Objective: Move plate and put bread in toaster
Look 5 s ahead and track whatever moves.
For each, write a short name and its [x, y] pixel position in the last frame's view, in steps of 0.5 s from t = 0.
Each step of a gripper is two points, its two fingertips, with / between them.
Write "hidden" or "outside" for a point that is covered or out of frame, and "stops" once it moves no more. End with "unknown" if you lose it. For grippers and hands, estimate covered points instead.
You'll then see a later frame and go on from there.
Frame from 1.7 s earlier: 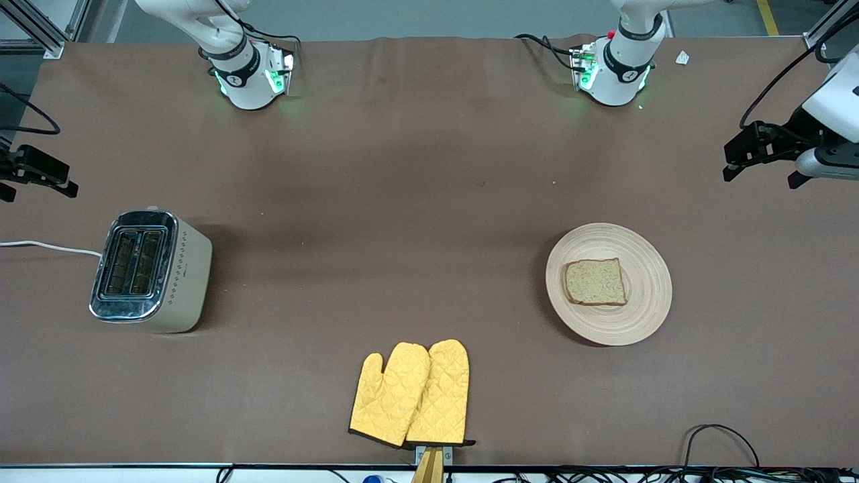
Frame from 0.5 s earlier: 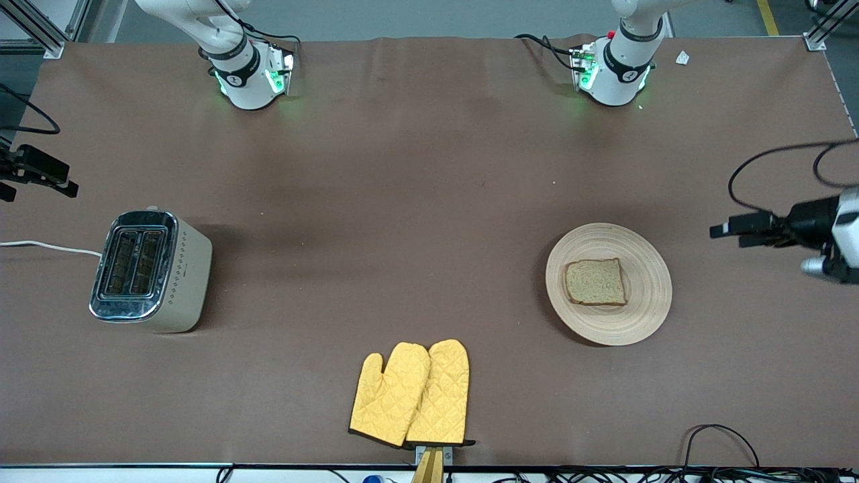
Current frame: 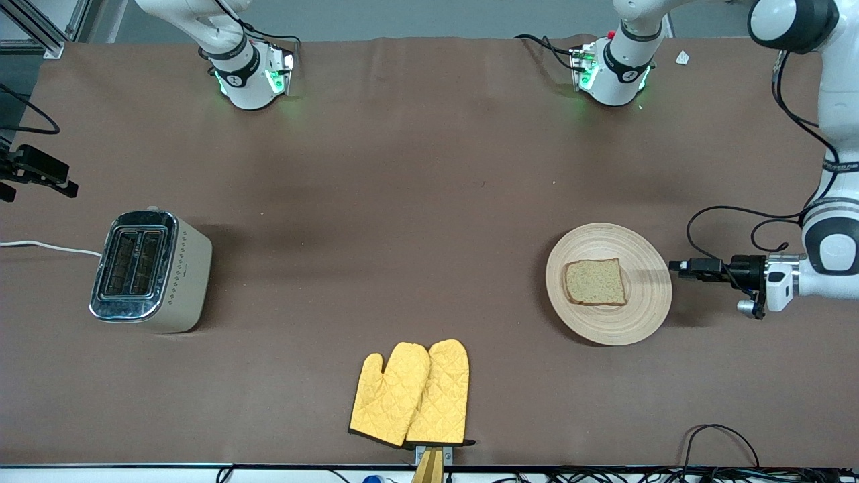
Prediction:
round wooden plate: [608, 283] [608, 283] [605, 282] [566, 280] [441, 281] [333, 254] [322, 252] stops
slice of bread: [595, 282] [595, 282] [592, 280] [553, 276] [430, 278] [323, 252] [313, 250] stops
robot's left gripper: [670, 266]/[680, 273] [661, 277]/[667, 283] [652, 282]/[653, 284] [631, 289]/[631, 291] [507, 292]/[508, 293] [375, 250]/[377, 251] [365, 253]/[368, 254] [410, 285]/[428, 289] [561, 299]/[580, 306] [655, 278]/[700, 293] [700, 197]/[764, 206]
robot's right gripper: [17, 197]/[74, 193] [16, 197]/[74, 193] [16, 197]/[73, 193] [16, 197]/[73, 193] [16, 196]/[73, 192] [73, 217]/[122, 212] [147, 242]/[187, 240] [202, 250]/[240, 249] [257, 247]/[291, 248] [268, 251]/[295, 253] [274, 252]/[293, 253]

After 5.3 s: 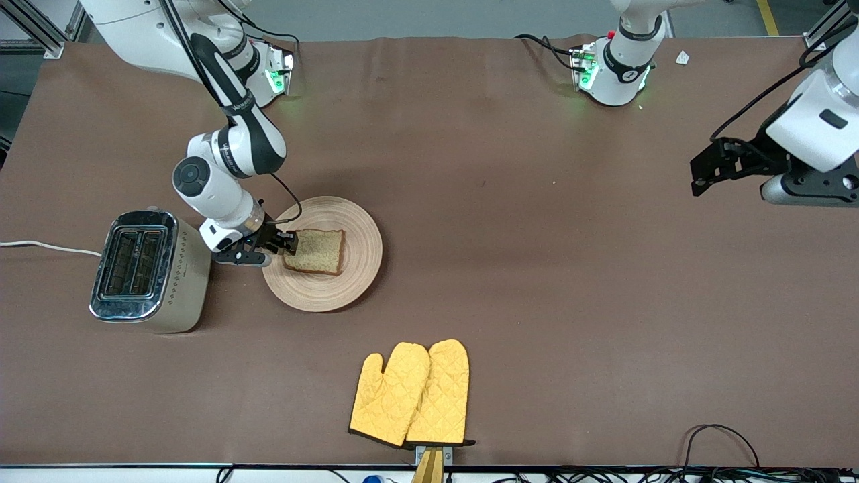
slice of bread: [313, 251] [313, 251] [312, 251] [305, 248] [264, 245] [175, 248] [131, 254] [131, 261] [133, 263] hidden hidden
robot's right gripper: [277, 251]/[294, 252] [282, 251]/[294, 252] [289, 251]/[290, 251] [282, 246]/[283, 246] [228, 238]/[230, 238] [135, 243]/[137, 243] [72, 249]/[74, 249] [85, 257]/[87, 257] [93, 257]/[95, 257] [98, 263]/[100, 263] [121, 270]/[123, 270]

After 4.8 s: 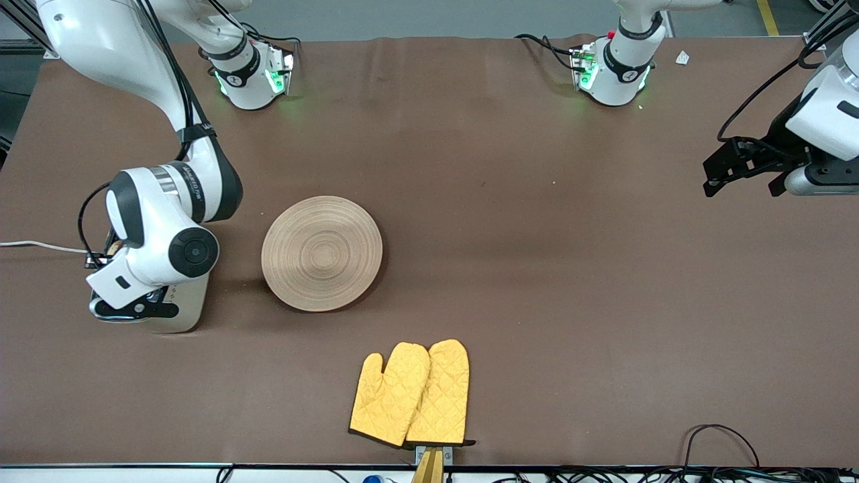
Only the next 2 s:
robot's right gripper: [112, 268]/[114, 268] [119, 269]/[133, 271] [102, 265]/[154, 275] [93, 261]/[135, 279] [16, 235]/[68, 242]

